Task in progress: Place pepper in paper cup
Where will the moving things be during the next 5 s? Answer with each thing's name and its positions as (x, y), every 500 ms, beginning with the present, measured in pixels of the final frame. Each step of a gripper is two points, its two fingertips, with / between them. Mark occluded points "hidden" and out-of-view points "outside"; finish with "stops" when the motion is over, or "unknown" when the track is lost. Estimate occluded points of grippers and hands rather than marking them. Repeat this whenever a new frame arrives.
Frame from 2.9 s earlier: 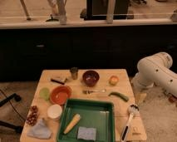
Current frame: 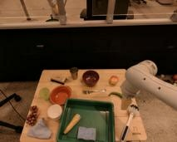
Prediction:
robot's right gripper: (123, 110)/(120, 89) (113, 113)/(111, 92) (119, 106)/(118, 86) (121, 102)/(122, 83) (122, 102)/(124, 84) (127, 103)/(130, 86) (128, 102)/(131, 86) (126, 100)/(130, 84) (123, 106)/(127, 90) (121, 106)/(125, 92) (119, 108)/(124, 93)

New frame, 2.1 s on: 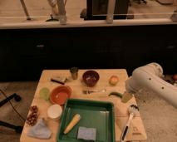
robot's right gripper: (123, 102)/(125, 84) (128, 104)/(132, 86) (127, 102)/(131, 85) (125, 100)/(129, 84) (123, 106)/(127, 90) (121, 107)/(125, 93) (119, 108)/(123, 94) (118, 109)/(123, 95) (118, 109)/(122, 96) (117, 109)/(122, 96) (117, 109)/(122, 97)

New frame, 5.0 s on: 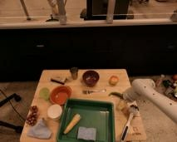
green chili pepper: (119, 96) (118, 96) (117, 95) (115, 95) (114, 95) (112, 94) (111, 94) (109, 94) (108, 94) (106, 93) (105, 93)
robot's right gripper: (117, 109)/(122, 97) (118, 109)/(122, 97) (118, 109)/(122, 97) (118, 108)/(122, 98) (118, 108)/(122, 98) (120, 103)/(121, 102) (120, 103)/(120, 101) (119, 101)/(119, 99) (117, 98)/(118, 97) (113, 96)/(113, 94) (107, 95)/(107, 93)

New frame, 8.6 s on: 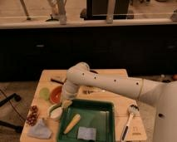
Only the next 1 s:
green chili pepper: (58, 107) (56, 108) (55, 109)
robot's right gripper: (62, 106)/(61, 104) (60, 108)/(59, 106) (59, 109)/(59, 107)

